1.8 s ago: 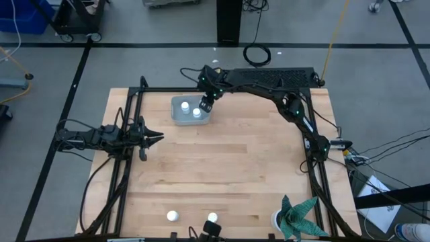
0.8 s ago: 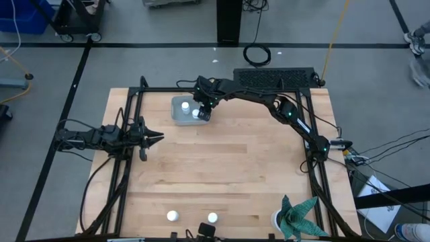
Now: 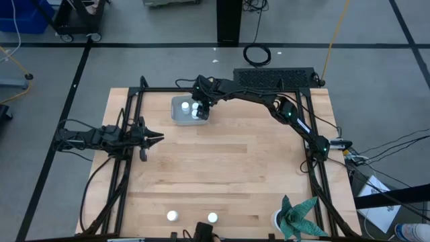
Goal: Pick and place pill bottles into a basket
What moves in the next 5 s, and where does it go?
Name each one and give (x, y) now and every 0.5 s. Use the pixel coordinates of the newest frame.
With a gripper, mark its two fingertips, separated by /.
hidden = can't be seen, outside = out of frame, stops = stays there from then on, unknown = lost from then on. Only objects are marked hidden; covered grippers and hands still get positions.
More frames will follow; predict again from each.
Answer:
robot's left gripper: (164, 135)/(164, 138) (164, 135)/(164, 138) (164, 135)/(164, 138) (167, 138)/(168, 140) (167, 137)/(168, 140) (167, 138)/(168, 140) (167, 137)/(168, 139) (167, 137)/(168, 139) (169, 143)/(168, 149) (174, 157)/(172, 168) (176, 188)/(174, 202)
robot's right gripper: (199, 110)/(202, 102) (204, 101)/(207, 93) (206, 106)/(206, 106) (217, 138)/(217, 138) (250, 151)/(250, 151) (264, 146)/(264, 146) (268, 139)/(268, 139) stops

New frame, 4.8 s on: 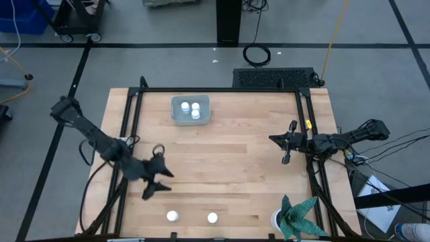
white pill bottle: (173, 216) (173, 216) (173, 216) (173, 216) (173, 216) (173, 216) hidden hidden hidden hidden (174, 179)
robot's left gripper: (174, 176)/(172, 189) (172, 196)/(171, 211) (167, 210)/(164, 225) (168, 206)/(164, 221) (173, 208)/(169, 222) (176, 209)/(172, 224) (177, 210)/(172, 224) (177, 209)/(172, 222) (177, 212)/(174, 220) (180, 204)/(177, 212) (177, 179)/(175, 187)

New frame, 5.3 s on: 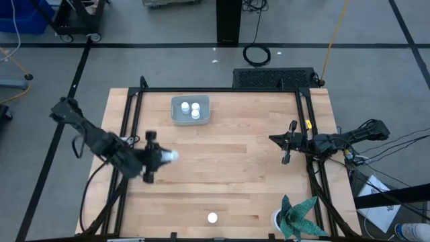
white pill bottle: (170, 156) (172, 125) (175, 104) (182, 105) (184, 109) (183, 111) stops
robot's left gripper: (172, 151)/(171, 160) (172, 118)/(174, 126) (177, 96)/(179, 103) (185, 100)/(187, 106) (187, 103)/(188, 108) (184, 106)/(186, 111) (184, 108)/(186, 113) (183, 108)/(185, 114) (183, 108)/(185, 114) (182, 107)/(186, 114) (180, 99)/(184, 106)

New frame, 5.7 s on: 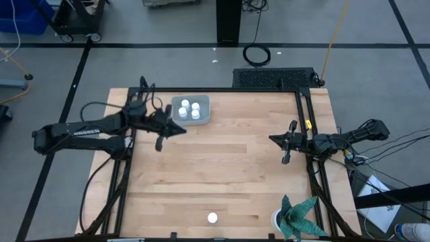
robot's left gripper: (186, 130)/(186, 130) (186, 141)/(186, 141) (184, 143)/(184, 143) (181, 146)/(180, 148) (179, 154)/(179, 155) (176, 152)/(176, 154) (175, 157)/(175, 158) (172, 151)/(172, 152) stops
robot's right gripper: (268, 137)/(269, 137) (270, 134)/(270, 134) (275, 133)/(275, 133) (243, 161)/(241, 154) (215, 210)/(211, 191) (210, 220)/(208, 201) (211, 218)/(210, 199) (212, 228)/(210, 209) (210, 227)/(207, 209) (210, 226)/(208, 211) (210, 222)/(209, 214)

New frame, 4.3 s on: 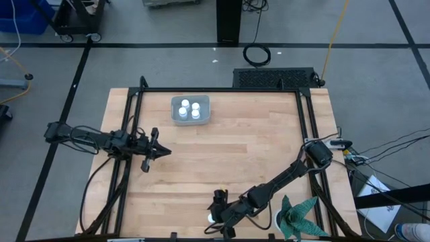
white pill bottle: (212, 218) (212, 218) (211, 213) (206, 184) (202, 156) (198, 127) (198, 101) (198, 89) (199, 96) (201, 101) (201, 104)
robot's right gripper: (210, 228)/(208, 210) (210, 223)/(209, 214) (209, 218)/(208, 210) (207, 195)/(207, 187) (200, 161)/(202, 153) (196, 129)/(198, 121) (196, 104)/(199, 98) (198, 83)/(201, 78) (197, 98)/(200, 93) (198, 103)/(202, 98) (198, 105)/(201, 101)

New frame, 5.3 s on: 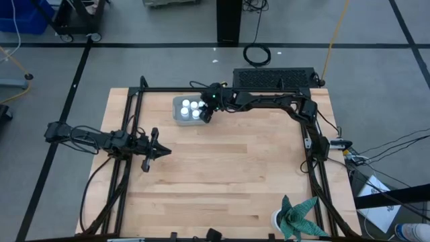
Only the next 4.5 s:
robot's right gripper: (199, 107)/(202, 103) (200, 109)/(203, 105) (199, 110)/(203, 105) (199, 110)/(203, 104) (198, 104)/(202, 97) (197, 118)/(197, 117) (216, 148)/(216, 148) (245, 146)/(245, 146) (261, 143)/(261, 143) (270, 138)/(270, 138)

